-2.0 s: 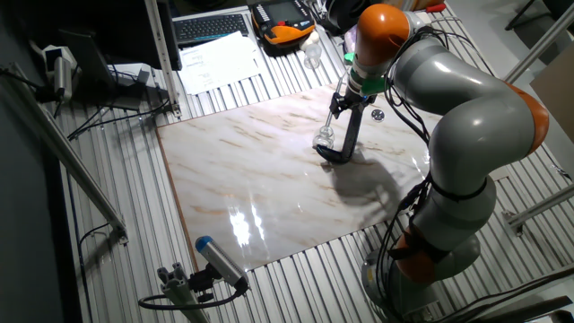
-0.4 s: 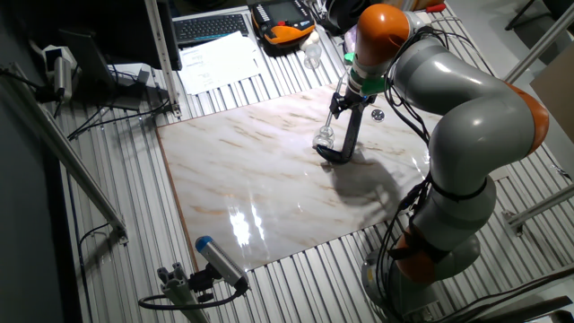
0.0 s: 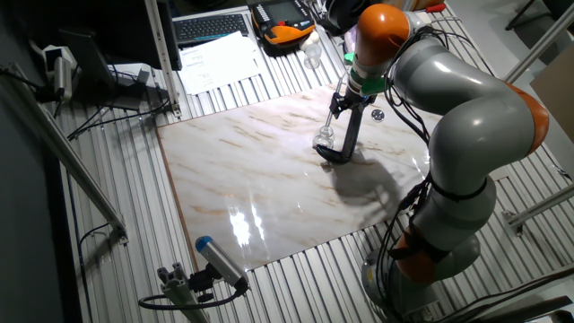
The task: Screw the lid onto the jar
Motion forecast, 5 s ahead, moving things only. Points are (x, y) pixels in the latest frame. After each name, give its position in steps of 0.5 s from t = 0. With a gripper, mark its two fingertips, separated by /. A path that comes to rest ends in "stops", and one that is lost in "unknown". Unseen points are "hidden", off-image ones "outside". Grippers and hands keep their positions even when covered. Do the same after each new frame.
gripper: (335, 116)/(358, 110) (335, 116)/(358, 110) (336, 116)/(356, 111) (340, 115)/(351, 113) (345, 113)/(347, 113) (346, 110)/(346, 110) (352, 102)/(352, 102) (358, 99)/(358, 99) (365, 95)/(365, 95) (371, 94)/(371, 94) (376, 96)/(376, 96)

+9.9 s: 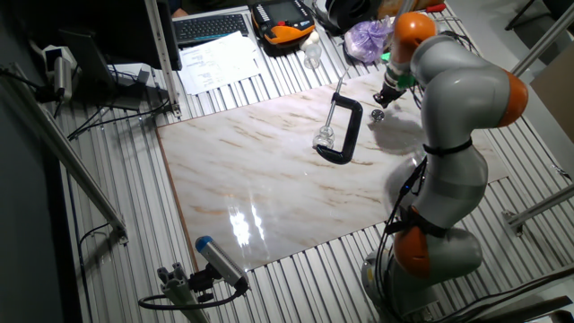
gripper: (382, 105)/(382, 105) (382, 105)/(382, 105) (382, 105)/(382, 105) (382, 107)/(382, 107) (382, 109)/(382, 109) (379, 110)/(385, 108) (378, 112)/(387, 108) (376, 113)/(386, 109) (373, 114)/(387, 110) stops

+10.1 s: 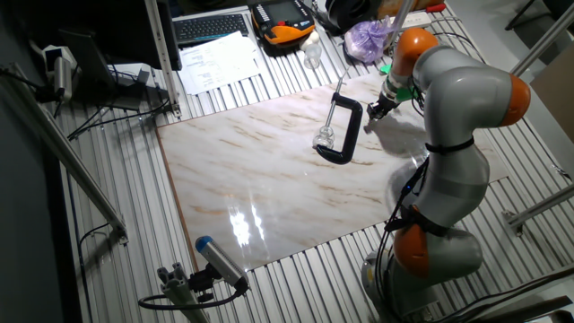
small metal lid: (373, 112) (370, 111) (365, 111) (359, 114) (355, 117) (351, 119) (350, 119) (350, 119) (349, 119) stops
gripper: (369, 117)/(380, 113) (367, 116)/(378, 113) (361, 116)/(373, 113) (355, 120)/(367, 118) (352, 124)/(364, 121) (349, 125)/(361, 122) (348, 125)/(360, 123) (348, 126)/(360, 123) (348, 126)/(360, 123) (346, 124)/(358, 122) (342, 125)/(353, 122)

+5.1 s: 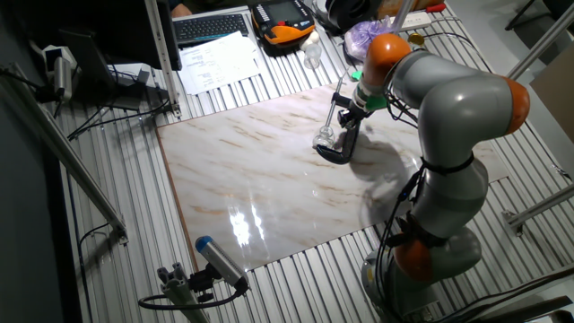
small metal lid: (344, 119) (339, 119) (332, 120) (325, 122) (322, 123) (320, 124) stops
gripper: (341, 125)/(353, 122) (336, 124)/(349, 121) (331, 125)/(343, 122) (325, 127)/(338, 125) (321, 130)/(334, 127) stops

